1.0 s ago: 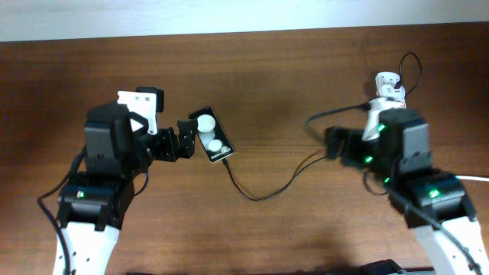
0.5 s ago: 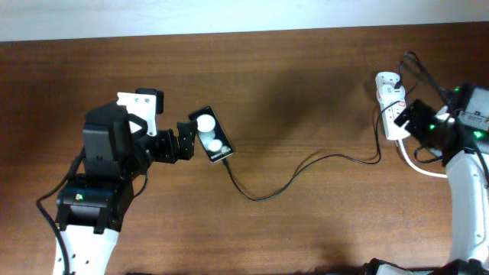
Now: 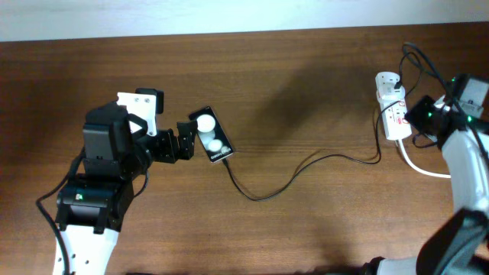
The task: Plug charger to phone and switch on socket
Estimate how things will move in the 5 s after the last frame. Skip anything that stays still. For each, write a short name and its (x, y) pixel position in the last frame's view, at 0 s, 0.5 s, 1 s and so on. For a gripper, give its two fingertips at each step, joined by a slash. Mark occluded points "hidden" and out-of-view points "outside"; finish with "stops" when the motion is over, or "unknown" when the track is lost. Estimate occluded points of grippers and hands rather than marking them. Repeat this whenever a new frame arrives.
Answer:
robot's right gripper: (417, 116)/(418, 117) (412, 103)/(412, 103) (404, 102)/(404, 102) (400, 102)/(400, 102) (397, 115)/(397, 115) (420, 97)/(420, 97) (303, 117)/(345, 113) (302, 117)/(344, 113) (311, 114)/(354, 109) (319, 162)/(357, 152) (329, 165)/(367, 155)

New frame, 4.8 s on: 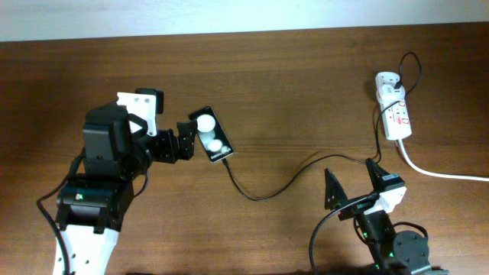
robot's left gripper: (155, 120)/(194, 123) (155, 120)/(194, 124) (155, 120)/(194, 123) (155, 127)/(194, 130) (113, 192)/(161, 194) (129, 180)/(168, 177) (128, 169)/(165, 165) (124, 177)/(162, 171) stops
robot's right gripper: (328, 169)/(366, 159) (322, 172)/(358, 164) stops

